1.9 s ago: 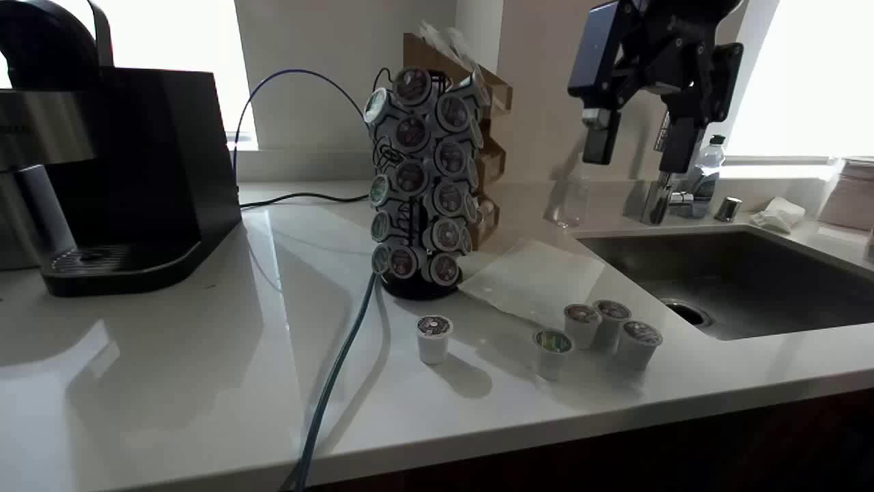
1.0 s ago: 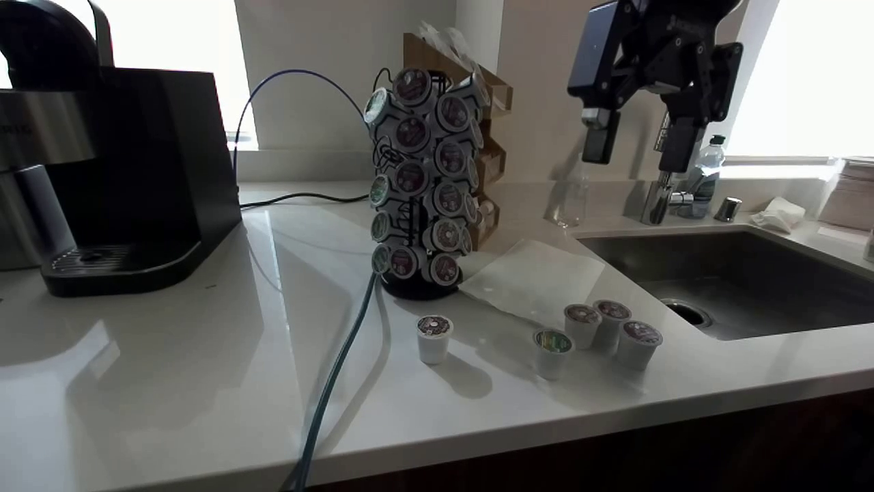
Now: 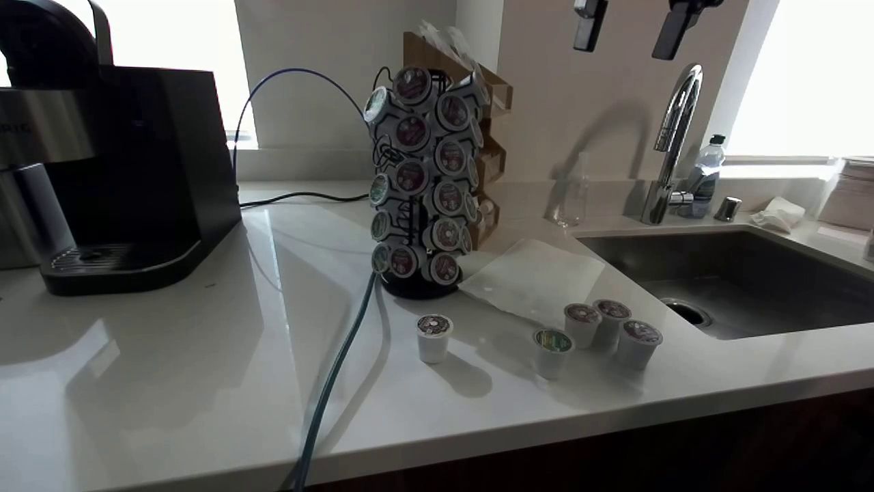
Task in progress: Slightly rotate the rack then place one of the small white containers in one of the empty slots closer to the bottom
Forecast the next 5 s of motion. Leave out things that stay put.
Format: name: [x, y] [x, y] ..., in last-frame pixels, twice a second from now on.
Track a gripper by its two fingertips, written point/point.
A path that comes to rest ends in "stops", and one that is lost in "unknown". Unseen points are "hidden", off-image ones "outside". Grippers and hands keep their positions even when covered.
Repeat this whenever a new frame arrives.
gripper: [661, 59]/[588, 53] [709, 79]/[619, 81] [635, 40]/[563, 34] outside outside [500, 16]/[455, 10] [444, 21]/[430, 18] [420, 33]/[420, 33] [412, 52]/[412, 52] stops

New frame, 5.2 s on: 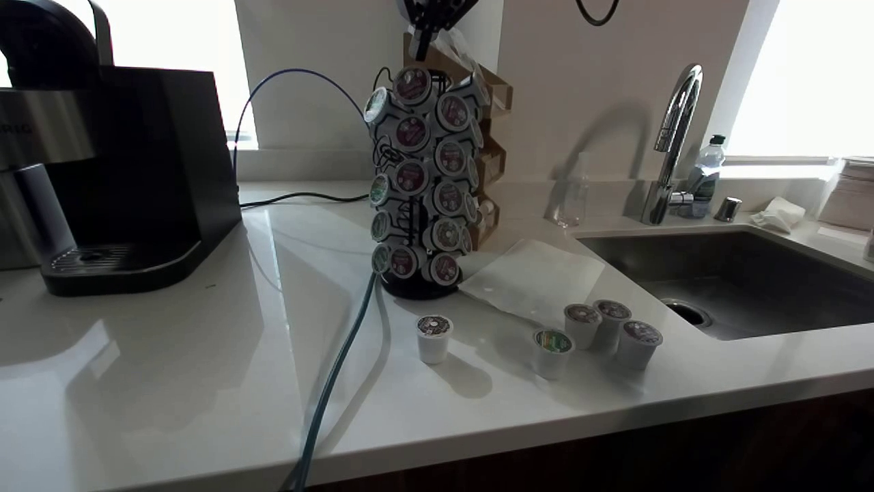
gripper: [419, 58]/[418, 58] [417, 64]/[416, 64] [418, 65]/[418, 65] [423, 65]/[423, 65] [429, 58]/[429, 58] [429, 51]/[428, 51] [429, 52]/[428, 52] [434, 58]/[433, 59] [433, 65]/[432, 65] [430, 43]/[429, 43] outside

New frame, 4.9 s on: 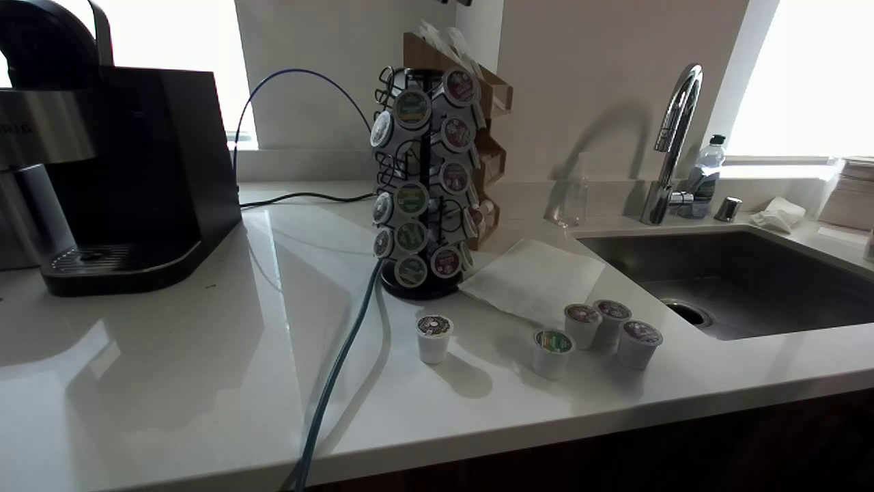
gripper: [466, 2]/[445, 0] outside [676, 79]/[608, 81] [665, 231]/[601, 234] [684, 291]/[619, 294] [680, 289]/[616, 293] [676, 302]/[615, 309] [665, 311]/[609, 320] [666, 332]/[617, 343] [658, 340]/[623, 348] [653, 334]/[624, 344]

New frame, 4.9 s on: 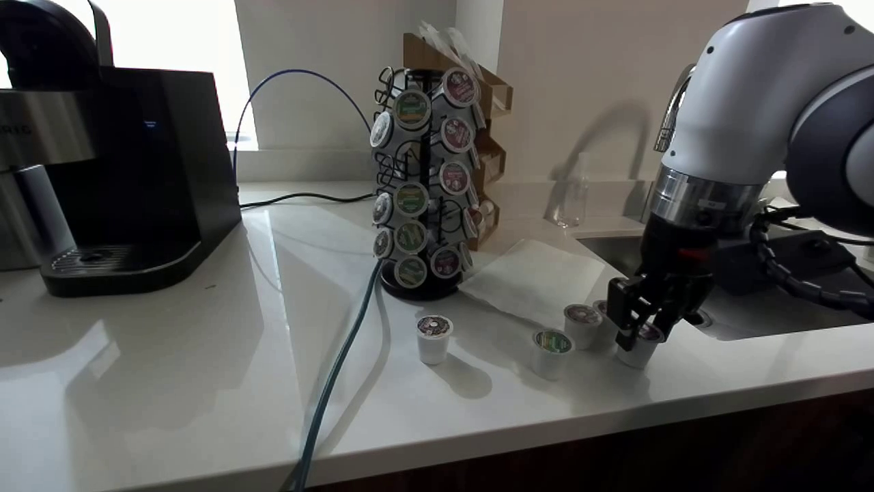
small white coffee pod: [638, 344] [630, 292] [604, 239] [560, 199] [537, 191] [511, 181] [491, 182] [483, 189] [481, 195] [477, 201] [476, 204]
gripper: [654, 338]/[624, 346] [653, 302]/[620, 312] [624, 224]/[589, 228] [575, 196]/[545, 195] [558, 196]/[529, 196] [527, 178]/[498, 182] [508, 178]/[480, 183] [502, 185]/[474, 191] [497, 193]/[469, 198] stops

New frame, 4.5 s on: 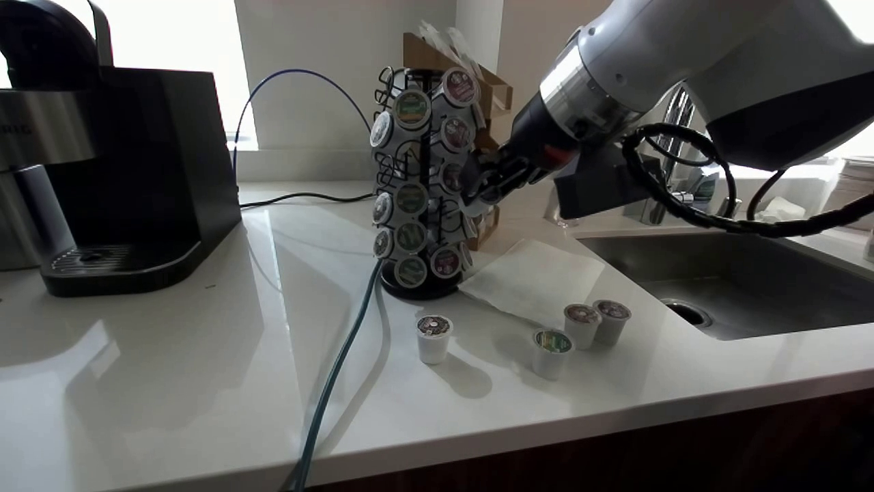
small white coffee pod: [477, 201] [475, 204] [474, 208] [470, 212] [464, 217] [458, 219] stops
gripper: [493, 196]/[466, 202] [492, 197]/[465, 203] [492, 207]/[464, 213] [488, 205]/[461, 211] [480, 215]/[453, 220] [473, 214]/[446, 219] [471, 212]/[444, 218] [473, 212]/[447, 220] [464, 214]/[437, 223] [473, 218]/[435, 231] [499, 232]/[449, 243]

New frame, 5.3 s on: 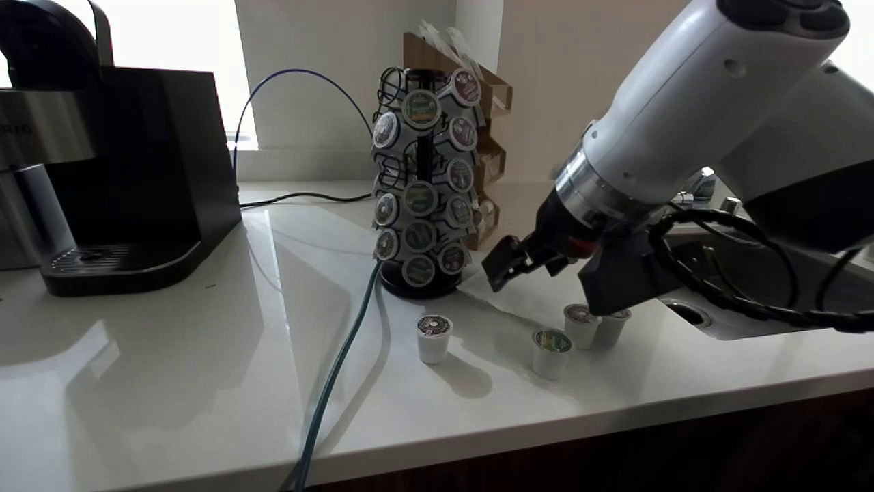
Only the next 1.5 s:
gripper: [545, 270]/[493, 285] [592, 291]/[535, 309] [667, 214]/[603, 235] [783, 93]/[711, 114]

